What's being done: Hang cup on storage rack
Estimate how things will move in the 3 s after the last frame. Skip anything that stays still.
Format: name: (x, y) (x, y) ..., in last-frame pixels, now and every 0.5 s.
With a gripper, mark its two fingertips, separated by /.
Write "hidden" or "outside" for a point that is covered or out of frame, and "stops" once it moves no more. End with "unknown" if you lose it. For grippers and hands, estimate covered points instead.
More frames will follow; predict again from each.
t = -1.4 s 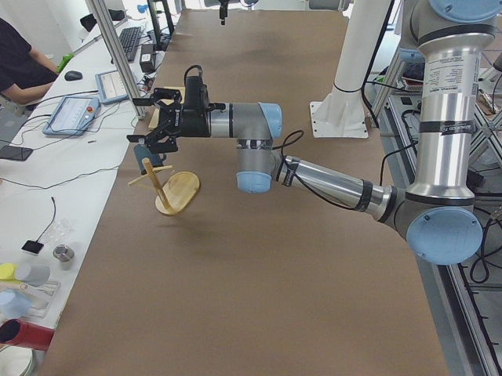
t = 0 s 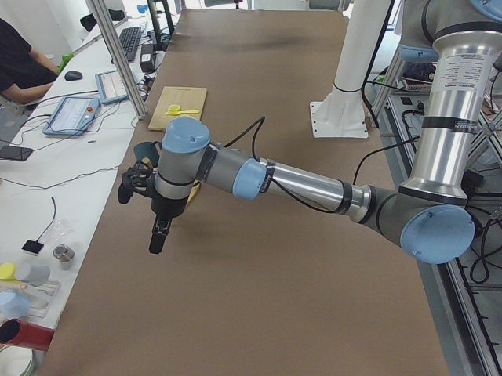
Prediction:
robot's left gripper: (157, 255)/(166, 227) (180, 272)/(186, 242) (188, 271)/(193, 243) stops

